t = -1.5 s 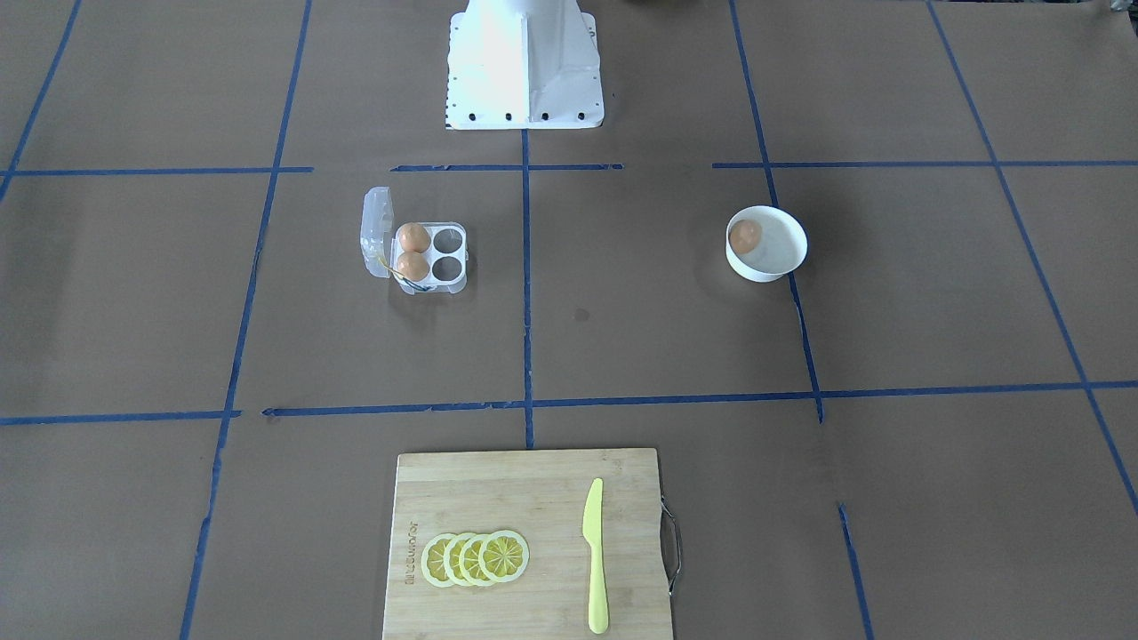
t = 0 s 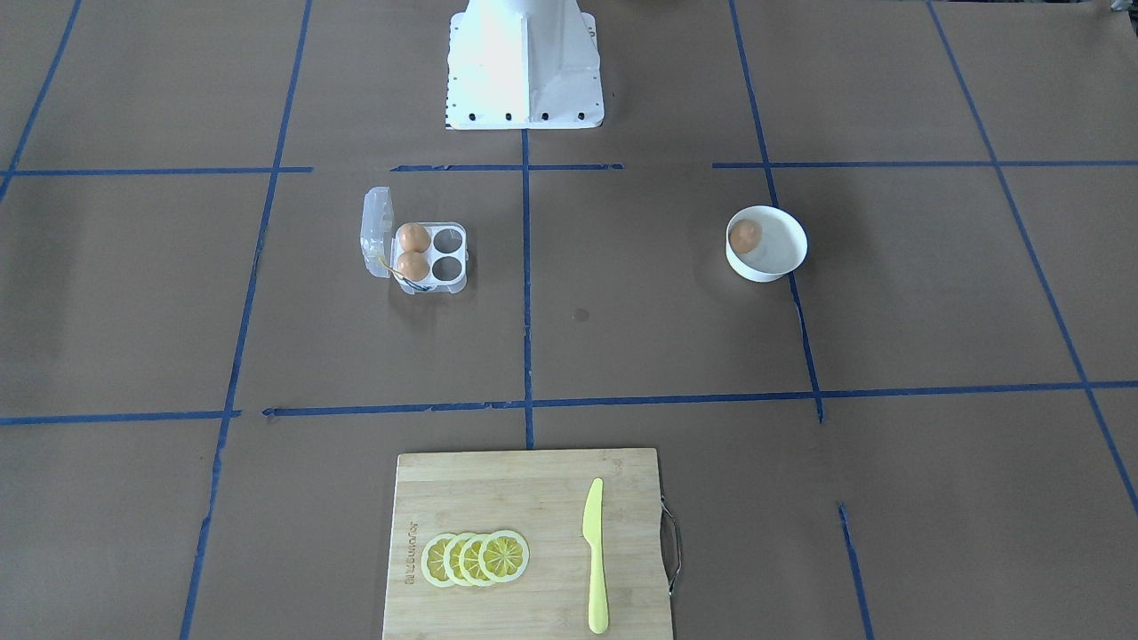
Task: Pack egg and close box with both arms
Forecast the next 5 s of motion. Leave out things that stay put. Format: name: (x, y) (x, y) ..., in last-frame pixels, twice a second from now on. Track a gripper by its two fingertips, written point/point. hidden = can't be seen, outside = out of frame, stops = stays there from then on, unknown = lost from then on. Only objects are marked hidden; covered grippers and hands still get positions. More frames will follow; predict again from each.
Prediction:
robot's left gripper: outside outside (1020, 309)/(958, 285) (856, 299)/(802, 277) (829, 263)/(788, 241) (804, 248)/(767, 226) (788, 244)/(754, 224) (773, 246)/(741, 227) (764, 252)/(733, 234) stops

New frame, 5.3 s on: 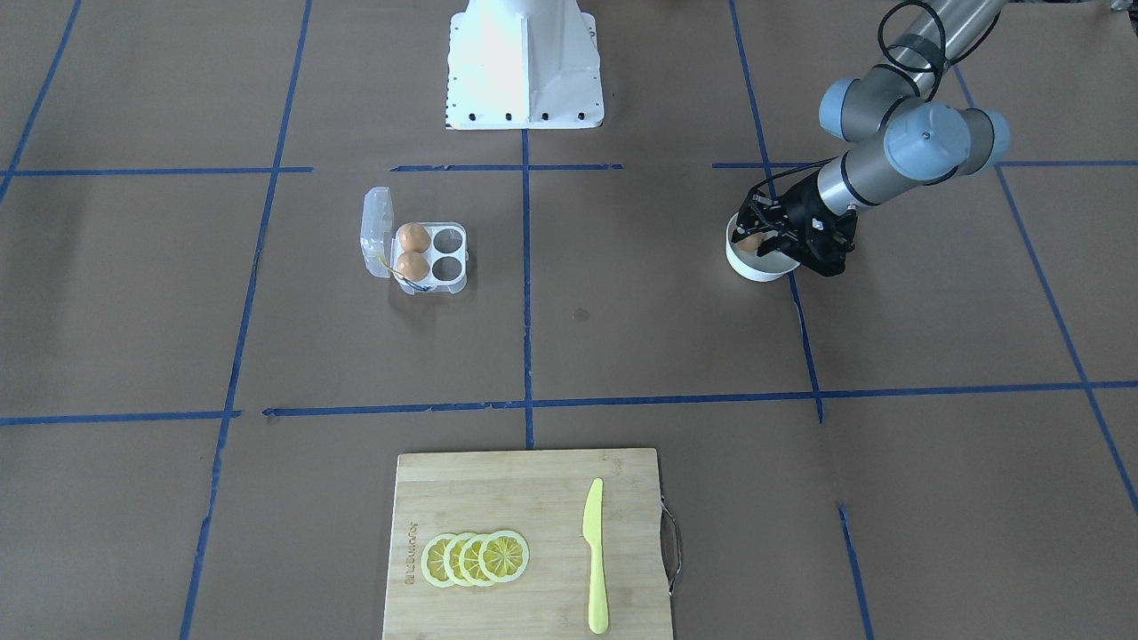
brown egg: (745, 236) (761, 225) (751, 234) (648, 248) (526, 244) (445, 236) stops
robot's left gripper: (754, 252)/(730, 239) (762, 241)/(740, 227) (767, 246)/(743, 234) (612, 262)/(587, 253) (487, 261)/(460, 249) (441, 251)/(414, 237) (436, 253)/(408, 238) (442, 254)/(415, 240) (448, 256)/(416, 239) (459, 258)/(409, 231) (520, 259)/(472, 231)

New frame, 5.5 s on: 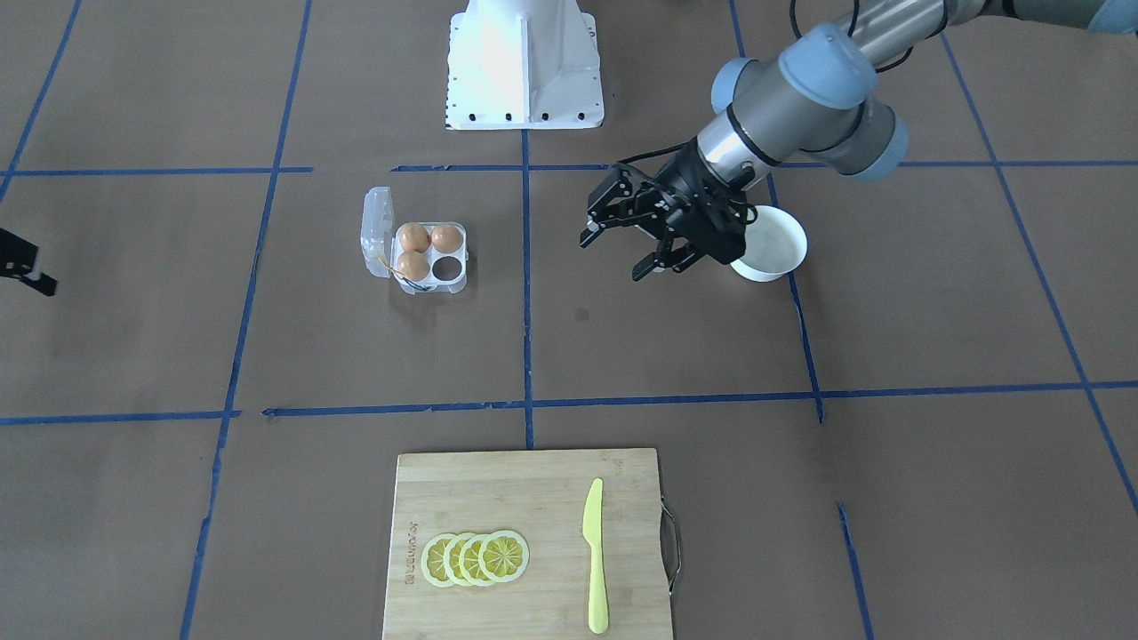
robot's left gripper: (629, 276)/(581, 244) (727, 305)/(678, 273) (763, 312)/(713, 279) (771, 316)/(722, 283) (874, 327)/(822, 292) (1066, 343)/(1003, 305) outside outside outside outside outside
robot's right gripper: (37, 291)/outside (268, 300)/(210, 316) (448, 239)/(389, 251) (479, 212)/(415, 220) (396, 247)/(331, 249) (234, 285)/(157, 287) outside outside outside stops

